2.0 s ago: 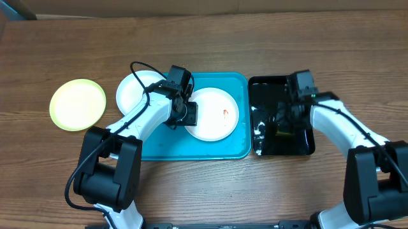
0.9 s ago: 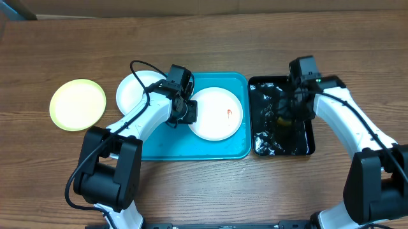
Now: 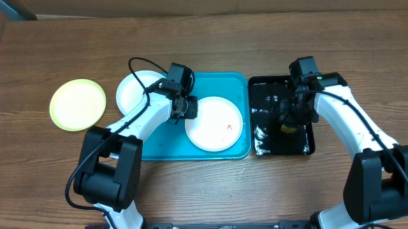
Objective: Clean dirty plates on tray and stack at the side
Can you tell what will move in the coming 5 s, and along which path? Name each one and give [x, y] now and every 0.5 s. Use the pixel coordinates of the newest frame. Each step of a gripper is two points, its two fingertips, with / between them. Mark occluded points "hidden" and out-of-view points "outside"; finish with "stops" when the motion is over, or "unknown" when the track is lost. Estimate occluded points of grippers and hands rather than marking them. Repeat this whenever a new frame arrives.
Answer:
green and yellow sponge: [289, 123] [289, 124] [289, 123] [285, 114] [263, 113] hidden hidden [228, 123] [228, 112] [228, 94] [247, 102]
robot's left gripper: [184, 111]/[193, 111] [188, 116]/[188, 116] [182, 119]/[186, 119] [184, 119]/[184, 119] [183, 119]/[184, 119] [183, 119]/[184, 119] [183, 119]/[185, 119] [182, 120]/[185, 119] [182, 120]/[185, 119] [181, 120]/[186, 119] [179, 120]/[188, 119]
robot's right gripper: [289, 119]/[289, 119] [289, 120]/[289, 120] [289, 117]/[289, 117] [286, 109]/[287, 109] [246, 97]/[246, 97] [234, 109]/[234, 109] [231, 114]/[233, 113] [229, 117]/[229, 117] [221, 123]/[221, 123] [216, 101]/[216, 101] [280, 104]/[280, 104]

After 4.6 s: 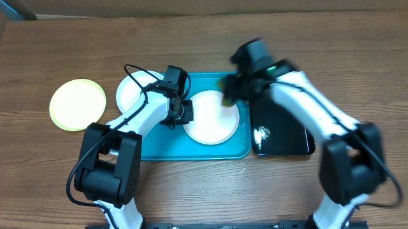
pinkish-white plate: [211, 118] [211, 118] [211, 118] [210, 118] [211, 74] [254, 70] [274, 61] [266, 80] [155, 65] [55, 95] [65, 99]
green and yellow sponge: [228, 91] [252, 105] [276, 119] [280, 122] [280, 122] [280, 122] hidden [280, 122] stops
robot's left gripper: [181, 120]/[186, 119] [179, 120]/[187, 119] [183, 119]/[184, 119] [182, 119]/[182, 119] [181, 75]/[181, 75] [226, 68]/[226, 68] [256, 57]/[256, 57] [241, 74]/[241, 75] [125, 79]/[125, 78] [36, 120]/[36, 120] [44, 127]/[46, 124]
robot's right gripper: [229, 92]/[229, 92] [280, 111]/[280, 111] [272, 110]/[295, 115] [323, 76]/[350, 92] [327, 76]/[354, 92] stops

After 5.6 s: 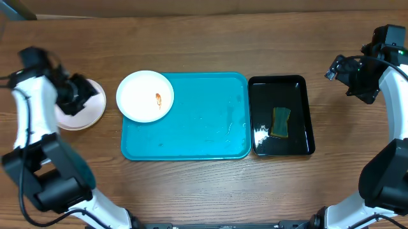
white plate: [145, 96] [145, 96] [150, 98] [155, 99] [155, 99] [155, 99] [163, 100] [180, 101] [192, 106] [196, 108] [196, 108]
robot's left gripper: [86, 106]/[98, 93] [107, 96]/[114, 92] [113, 103]/[120, 100] [124, 103]/[127, 101] [134, 99]/[139, 98] [129, 96]/[133, 96] [136, 105]/[140, 104] [164, 115]/[176, 114] [165, 110]/[167, 110] [169, 110]/[175, 110] [169, 109]/[176, 108]
robot's right gripper: [327, 76]/[354, 92] [327, 76]/[354, 92] [327, 76]/[354, 92] [327, 76]/[354, 92] [327, 76]/[354, 92] [327, 76]/[354, 92] [327, 76]/[354, 92] [327, 76]/[354, 92] [327, 76]/[354, 92] [319, 79]/[340, 95] [292, 111]/[297, 113]

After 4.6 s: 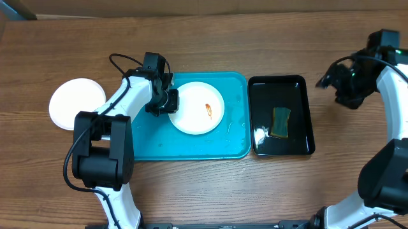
robot's right gripper: [315, 88]/[333, 101] [288, 114]/[293, 115] [284, 117]/[294, 120] [281, 118]/[297, 123] [273, 124]/[292, 128] [271, 118]/[290, 121] [278, 121]/[278, 121] [276, 116]/[286, 118] [277, 128]/[278, 128] [269, 120]/[281, 122] [268, 116]/[284, 119]

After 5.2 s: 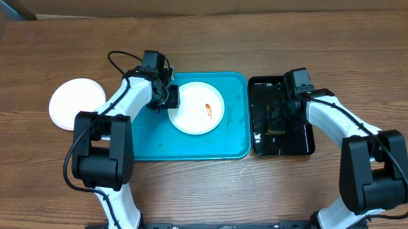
green and yellow sponge: [276, 120] [276, 122] [288, 111] [289, 112] [286, 111] [275, 108] hidden hidden hidden [217, 113] [210, 88]
robot's left gripper: [168, 104]/[178, 103] [168, 103]/[179, 102] [171, 103]/[175, 102] [172, 110]/[175, 110] [176, 109]/[176, 109] stops
robot's right gripper: [270, 116]/[283, 118] [276, 118]/[277, 118] [288, 104]/[288, 104] [290, 104]/[290, 104] [292, 103]/[292, 103] [269, 95]/[269, 95] [221, 95]/[221, 95] [220, 98]/[220, 98] [221, 103]/[224, 102] [216, 105]/[217, 105] [195, 108]/[195, 108]

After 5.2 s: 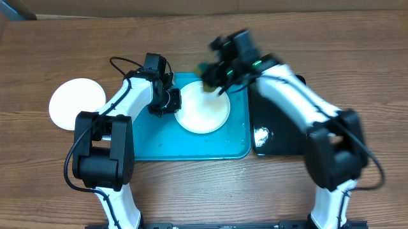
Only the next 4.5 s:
white plate: [202, 107] [202, 107] [202, 107] [206, 99] [213, 80] [239, 85] [273, 82] [257, 75] [215, 70] [193, 67]
green and yellow sponge: [207, 77] [271, 94] [282, 115] [282, 119] [282, 119] [282, 119] hidden hidden hidden [282, 119]
robot's left gripper: [176, 110]/[177, 109] [174, 109]/[181, 108] [174, 107]/[181, 106] [179, 100]/[179, 100] [179, 72]/[180, 72] [215, 75]/[215, 75] [258, 73]/[258, 73] [264, 63]/[264, 63] [224, 66]/[224, 66] [99, 84]/[99, 84]
robot's right gripper: [204, 79]/[204, 79] [279, 97]/[279, 97] [274, 109]/[289, 111] [331, 60]/[359, 75] [339, 61]/[367, 77] stops

